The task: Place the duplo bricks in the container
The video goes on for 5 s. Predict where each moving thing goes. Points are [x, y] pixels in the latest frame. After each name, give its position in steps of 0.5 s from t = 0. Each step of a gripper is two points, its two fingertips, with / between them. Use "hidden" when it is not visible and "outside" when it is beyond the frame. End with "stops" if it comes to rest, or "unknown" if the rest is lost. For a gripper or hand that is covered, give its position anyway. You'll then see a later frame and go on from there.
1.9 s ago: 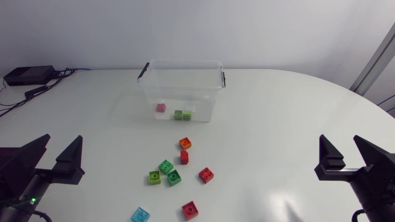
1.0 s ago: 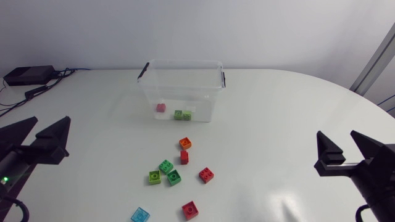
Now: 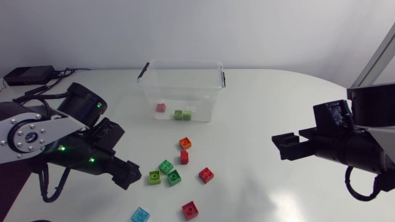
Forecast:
light blue duplo brick: [140, 216] hidden hidden hidden hidden [135, 125] [137, 101] [149, 76] [159, 90] [165, 99] [167, 102]
red duplo brick: [206, 175] [206, 175] [206, 175] hidden hidden [207, 175] hidden hidden hidden [208, 95] [204, 101]
robot's left gripper: [118, 169]/[140, 182] [125, 200]/[144, 221] [126, 210]/outside [132, 214]/outside [131, 189]/[139, 195] [131, 147]/[139, 151] [130, 105]/[139, 107] [145, 79]/[153, 81] [155, 73]/[167, 76] [140, 58]/[163, 64] [127, 102]/[149, 115]
robot's right gripper: [271, 139]/[300, 134] [246, 154]/[270, 147] [230, 168]/[254, 158] [212, 184]/[234, 168] [201, 181]/[221, 166] [201, 183]/[217, 170] [204, 179]/[211, 174] [208, 160]/[216, 154] [208, 114]/[217, 110] [206, 86]/[215, 83] [203, 80]/[211, 78]

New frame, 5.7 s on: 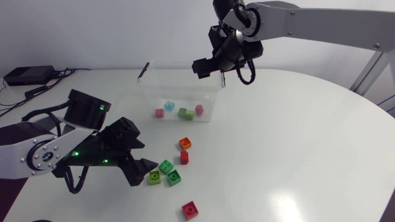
lime green duplo brick: [154, 178] [154, 178] [154, 178] [156, 177] [146, 129] [143, 82] [148, 60] [162, 77] [168, 102] [173, 110] [174, 112]
red duplo brick: [184, 157] [184, 157] [184, 157] [184, 157] [184, 157] [184, 157] [184, 154] [193, 131] [203, 99] [200, 77] [200, 94]
robot's left gripper: [144, 151]/[157, 172] [149, 169]/[154, 194] [153, 175]/[156, 196] [156, 179]/[157, 187] [146, 131]/[150, 139] [143, 81]/[149, 87] [146, 64]/[153, 68] [161, 68]/[168, 72] [155, 65]/[171, 73] [142, 75]/[161, 88] [150, 123]/[161, 142]
robot's right gripper: [200, 77]/[223, 71] [194, 120]/[218, 107] [185, 150]/[207, 134] [177, 158]/[197, 143] [178, 162]/[197, 149] [179, 164]/[193, 155] [182, 160]/[189, 156] [191, 133]/[197, 130] [206, 91]/[212, 89] [200, 78]/[206, 77] [199, 76]/[207, 75]

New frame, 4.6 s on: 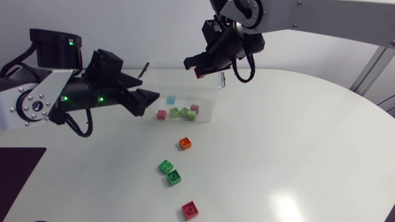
red duplo brick: [199, 72] [201, 100] [200, 111] [199, 116] hidden hidden hidden hidden hidden hidden [199, 116]
green duplo brick: [166, 166] [166, 166] [166, 166] [166, 166] [166, 168] [161, 154] [154, 129] [150, 100] [157, 65] [163, 74] [166, 104]
orange duplo brick: [185, 143] [185, 143] [185, 143] [185, 143] [185, 143] [185, 143] [185, 144] [185, 145] [185, 143] [194, 124] [201, 88]
robot's left gripper: [143, 88]/[161, 101] [152, 126]/[162, 147] [162, 155]/[161, 182] [164, 157]/[159, 181] [166, 162]/[160, 181] [165, 174]/[161, 182] [153, 153]/[152, 162] [145, 103]/[147, 111] [155, 68]/[159, 74] [159, 72]/[164, 77] [152, 63]/[167, 77]
robot's right gripper: [199, 75]/[206, 74] [199, 77]/[210, 75] [196, 83]/[220, 78] [188, 134]/[210, 121] [185, 146]/[206, 134] [180, 143]/[200, 132] [178, 148]/[196, 137] [179, 148]/[190, 141] [183, 149]/[190, 144] [192, 127]/[200, 123] [198, 83]/[206, 80]

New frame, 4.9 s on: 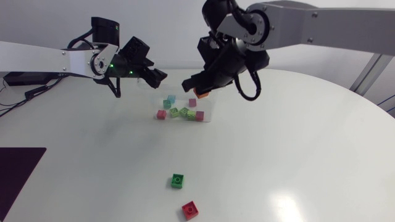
red duplo brick: [199, 116] [199, 116] [200, 112] [202, 106] [202, 106] hidden [202, 106] [202, 106] [202, 106] [202, 106] hidden
orange duplo brick: [201, 92] [199, 72] [199, 88] [204, 111] [206, 112] hidden [206, 112] hidden hidden [206, 112] hidden
green duplo brick: [177, 181] [177, 181] [177, 181] [177, 181] [177, 182] [172, 176] [161, 158] [151, 146] [142, 127] [133, 107] [128, 81]
red duplo brick: [190, 210] [190, 210] [190, 210] [190, 210] [190, 210] [190, 210] [190, 210] [190, 210] [190, 210] [190, 210] [194, 194]
robot's left gripper: [155, 67]/[168, 79] [147, 83]/[161, 104] [166, 136]/[169, 166] [175, 165]/[171, 195] [178, 175]/[174, 201] [175, 183]/[173, 193] [159, 155]/[159, 164] [150, 151]/[151, 161] [138, 113]/[140, 122] [133, 108]/[136, 117] [128, 92]/[132, 100]
robot's right gripper: [198, 93]/[207, 90] [197, 73]/[205, 71] [195, 81]/[210, 78] [197, 88]/[221, 82] [198, 160]/[221, 146] [191, 189]/[212, 171] [184, 211]/[205, 188] [180, 221]/[202, 197] outside/[204, 207] [183, 221]/[200, 206] [190, 212]/[198, 205]

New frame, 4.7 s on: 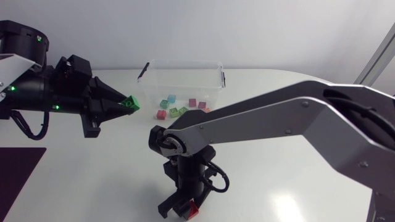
green duplo brick: [130, 104] [127, 65] [148, 69] [169, 73] [179, 106] stops
red duplo brick: [191, 210] [197, 183] [200, 138] [202, 94] [199, 75] [197, 96] [206, 109] [209, 114] stops
robot's left gripper: [131, 107]/[134, 115] [128, 69]/[133, 76] [156, 62]/[162, 66] [162, 67]/[173, 73] [131, 31]/[155, 42] [101, 43]/[130, 53] [78, 50]/[110, 60] [51, 65]/[87, 73] [36, 79]/[75, 85] [26, 91]/[67, 97] [18, 102]/[61, 108]
robot's right gripper: [186, 219]/[198, 208] [193, 189]/[202, 183] [196, 126]/[205, 122] [197, 97]/[207, 95] [195, 79]/[204, 78] [192, 82]/[207, 79] [206, 73]/[231, 69] [260, 74]/[290, 70] [296, 91]/[331, 89] [315, 107]/[353, 103] [323, 118]/[364, 113]

